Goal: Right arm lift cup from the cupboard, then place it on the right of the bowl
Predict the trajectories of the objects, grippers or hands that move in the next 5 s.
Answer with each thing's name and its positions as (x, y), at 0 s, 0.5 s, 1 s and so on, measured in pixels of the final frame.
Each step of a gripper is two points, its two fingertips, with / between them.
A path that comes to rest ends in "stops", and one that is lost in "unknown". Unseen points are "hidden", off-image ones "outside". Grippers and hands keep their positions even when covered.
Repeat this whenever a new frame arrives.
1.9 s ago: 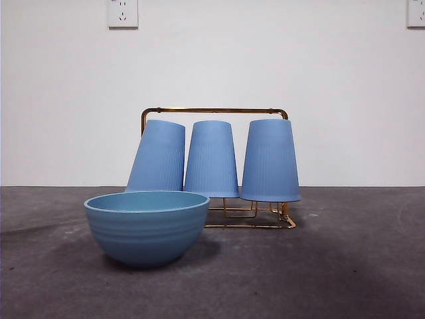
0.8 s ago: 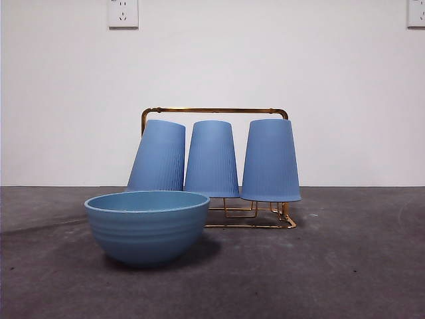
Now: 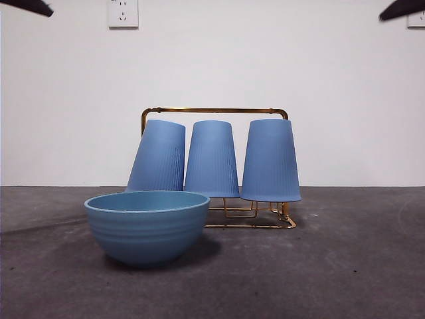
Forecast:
blue ribbed cup: (271, 161) (271, 161) (271, 161) (271, 161) (270, 161) (270, 140) (280, 82) (288, 62) (255, 106) (234, 106) (217, 108)
left gripper: (86, 0)/(52, 13) (73, 0)/(36, 31) (83, 0)/(45, 29) (85, 0)/(47, 28) (88, 0)/(49, 27) (96, 0)/(55, 36) (123, 25)/(78, 81) (170, 54)/(137, 130) (191, 69)/(166, 155) (202, 64)/(187, 150) (199, 74)/(192, 101)
right gripper: (339, 0)/(380, 19) (268, 46)/(324, 81) (247, 104)/(300, 118) (248, 121)/(296, 131) (250, 132)/(293, 138) (255, 111)/(295, 115) (267, 49)/(308, 57) (281, 16)/(328, 37) (265, 50)/(309, 88) (253, 54)/(288, 102) (240, 63)/(267, 115)

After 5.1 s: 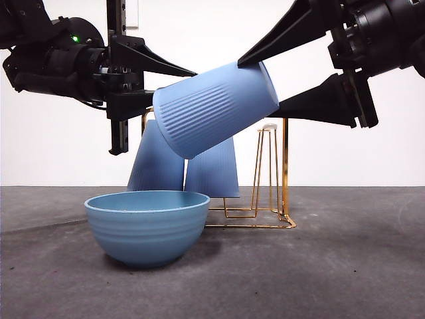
blue ribbed cup: (214, 108) (229, 122) (241, 140) (232, 160) (240, 200) (247, 202) (258, 204) stops
left gripper: (199, 75)/(193, 94) (222, 84)/(216, 90) (250, 104)/(243, 109) (258, 136)/(251, 138) (268, 186)/(260, 183) (279, 183)/(259, 182) (289, 139)/(233, 135) (224, 36)/(166, 0) outside outside outside
right gripper: (238, 64)/(264, 116) (252, 71)/(291, 135) (319, 54)/(374, 116) (358, 36)/(424, 83) outside outside outside outside outside outside outside

